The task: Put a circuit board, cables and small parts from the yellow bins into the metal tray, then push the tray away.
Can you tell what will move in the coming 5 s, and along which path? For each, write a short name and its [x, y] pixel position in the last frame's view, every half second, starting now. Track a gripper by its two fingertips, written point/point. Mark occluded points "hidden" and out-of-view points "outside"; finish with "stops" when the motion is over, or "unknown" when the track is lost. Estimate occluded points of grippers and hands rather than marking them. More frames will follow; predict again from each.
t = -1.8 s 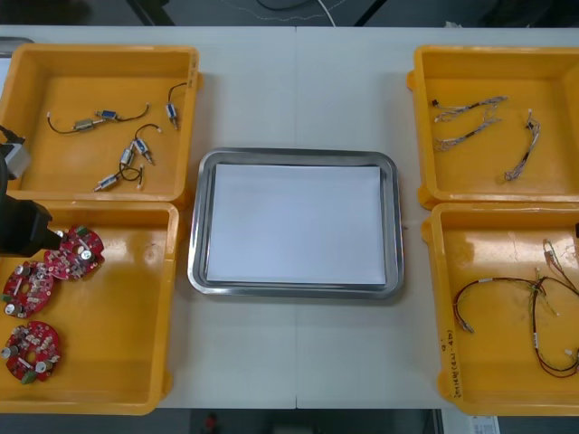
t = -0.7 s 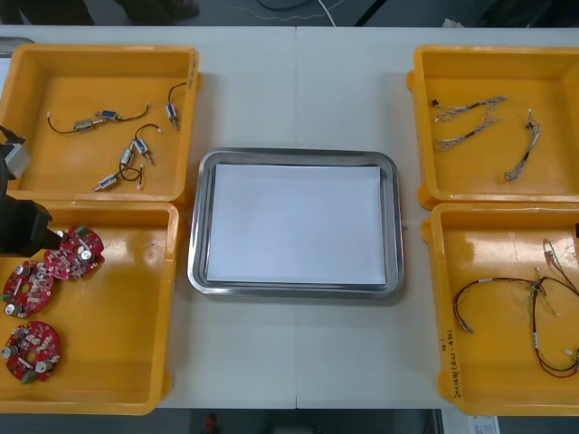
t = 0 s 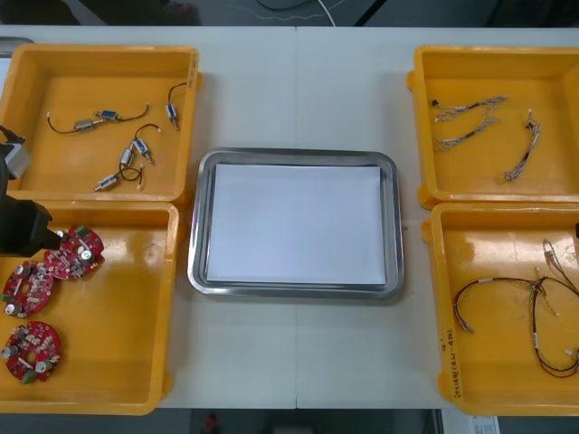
left gripper: [61, 238]/[58, 249] [61, 238]/[58, 249] [61, 238]/[58, 249] [61, 238]/[58, 249] [59, 241]/[55, 252] [52, 249]/[48, 261] [41, 248]/[37, 260] [18, 240]/[24, 263] [5, 246]/[19, 275] [3, 261]/[20, 287] [6, 267]/[23, 292]

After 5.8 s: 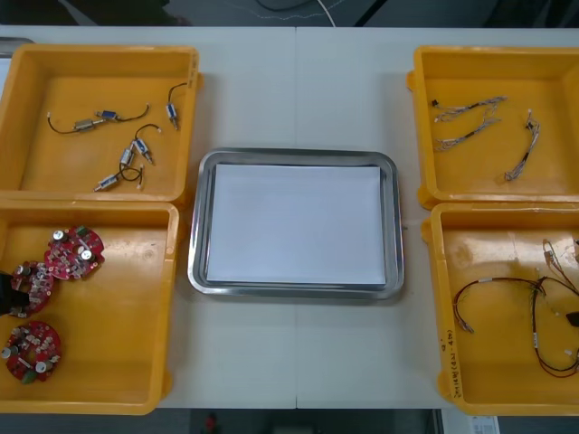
round red circuit board: [28, 289] [27, 290] [27, 291] [26, 291] [26, 295] [23, 289] [16, 269] [39, 249] [106, 229] [173, 215] [224, 228]
red, black and yellow cable: [567, 307] [567, 309] [567, 310] [567, 311] [574, 286] [577, 263] [574, 241] [569, 229] [564, 232] [559, 234] [558, 234]
left gripper: [11, 276]/[28, 301] [11, 281]/[24, 304] [11, 286]/[21, 307] [12, 291]/[17, 310] [10, 292]/[15, 312] [9, 293]/[14, 313] outside outside outside [157, 214]/[153, 229] [212, 230]/[208, 243]

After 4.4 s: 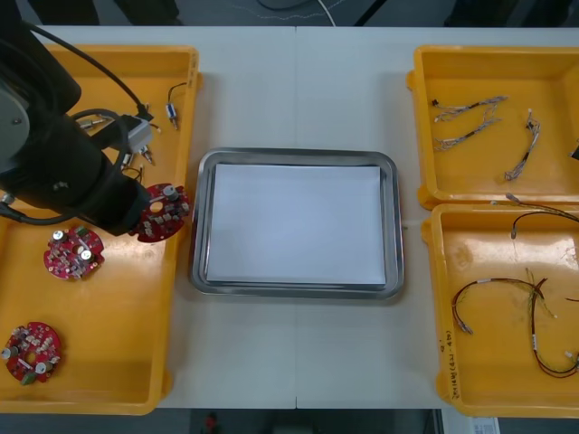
round red circuit board: [159, 212] [218, 225] [242, 240] [242, 244] [242, 246] stops
red, black and yellow cable: [559, 234] [558, 234] [558, 234] [557, 235] [555, 236] [555, 236] [537, 235] [473, 233] [394, 239] [355, 241] [337, 245]
left gripper: [143, 211]/[139, 227] [206, 226]/[202, 240] [230, 242]/[226, 254] [231, 247]/[227, 258] [231, 250]/[227, 261] [226, 248]/[231, 264] [205, 224]/[218, 245] [176, 177]/[190, 202] [140, 149]/[160, 174] [101, 152]/[137, 150] [83, 140]/[118, 137]
right gripper: outside outside outside outside outside outside outside [493, 217]/[493, 228] [401, 220]/[402, 231] [359, 228]/[360, 239] [337, 235]/[338, 245]

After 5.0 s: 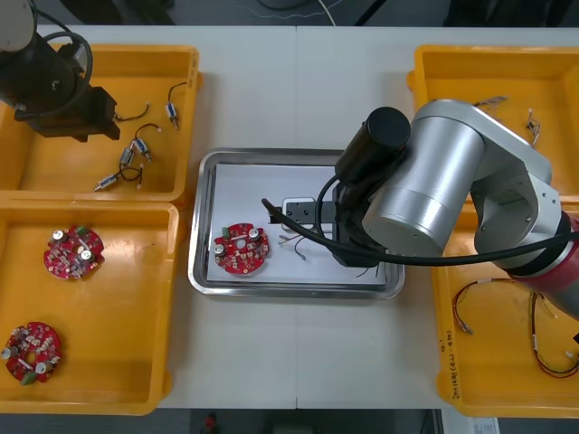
silver solenoid with black lead: hidden [81, 125] [81, 125] [81, 125] hidden hidden hidden [57, 129] [52, 120] [49, 108] [65, 118]
left gripper: [83, 140]/[118, 137] [77, 124]/[110, 122] [77, 112]/[107, 118] [76, 114]/[97, 127] [79, 116]/[95, 134] [81, 121]/[90, 136] [78, 124]/[82, 135] [67, 123]/[71, 135] [58, 114]/[63, 126] [57, 102]/[63, 115] [74, 113]/[80, 127]
right gripper: [337, 235]/[338, 245] [332, 238]/[333, 248] [332, 228]/[334, 244] [338, 216]/[342, 244] [368, 193]/[377, 219] [421, 154]/[440, 177] [482, 121]/[509, 140] [531, 113]/[558, 127] [550, 111]/[577, 121] [536, 114]/[573, 123] [524, 131]/[557, 147]

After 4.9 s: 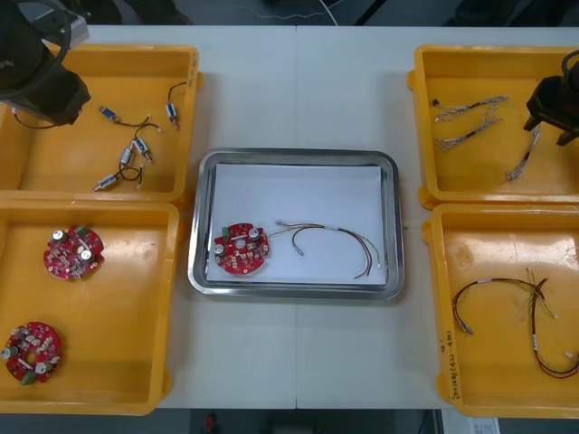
silver solenoid with black lead: [52, 113] [117, 139] [176, 165] [209, 183] [221, 191] [228, 194] [231, 198] stops
short grey wire bundle: [527, 147] [527, 147] [527, 147] [527, 147] [528, 148] [533, 141] [543, 117] [531, 97] [478, 82] [421, 90] [385, 108]
left gripper: [61, 108]/[68, 121] [125, 134]/[131, 148] [183, 159]/[189, 173] [215, 178]/[220, 191] [226, 187]/[230, 200] [231, 191]/[235, 204] [232, 191]/[238, 205] [220, 180]/[236, 195] [192, 151]/[217, 164] [153, 137]/[185, 141] [122, 131]/[157, 127]
right gripper: [527, 128]/[560, 144] [516, 141]/[546, 159] [508, 151]/[535, 170] [507, 161]/[530, 178] [515, 166]/[528, 176] [528, 156]/[533, 161] [540, 126]/[547, 131] [532, 107]/[539, 112] [481, 89]/[488, 96] [431, 95]/[439, 103] [396, 112]/[406, 121]

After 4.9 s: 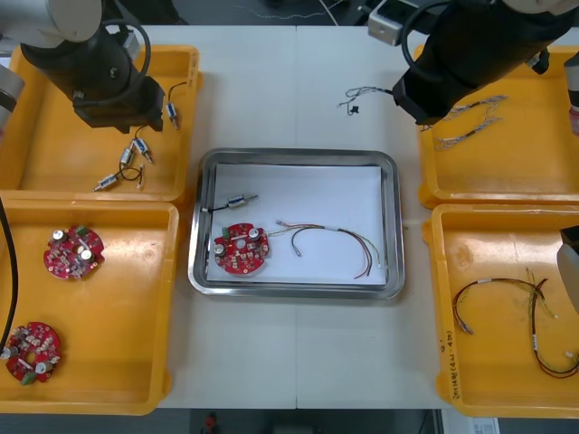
short grey wire bundle: [390, 102] [364, 133] [342, 162] [329, 183] [326, 190] stops
blue solenoid with black lead: hidden hidden [115, 117] [115, 117] [115, 117] [114, 117] [112, 119] [111, 122] [114, 115] [121, 106] [145, 109]
left gripper: [124, 132]/[159, 129] [115, 125]/[148, 120] [107, 121]/[137, 113] [102, 122]/[127, 111] [100, 123]/[120, 110] [101, 121]/[114, 110] [102, 120]/[112, 112] [101, 120]/[112, 114] [105, 114]/[117, 109] [112, 107]/[126, 105] [136, 110]/[150, 110]
right gripper: [402, 106]/[412, 115] [376, 137]/[383, 146] [352, 165]/[358, 174] [341, 182]/[345, 191] [339, 183]/[344, 197] [341, 182]/[351, 204] [364, 178]/[383, 199] [408, 159]/[440, 173] [466, 155]/[493, 169] [522, 160]/[540, 175] [549, 188]/[561, 201]

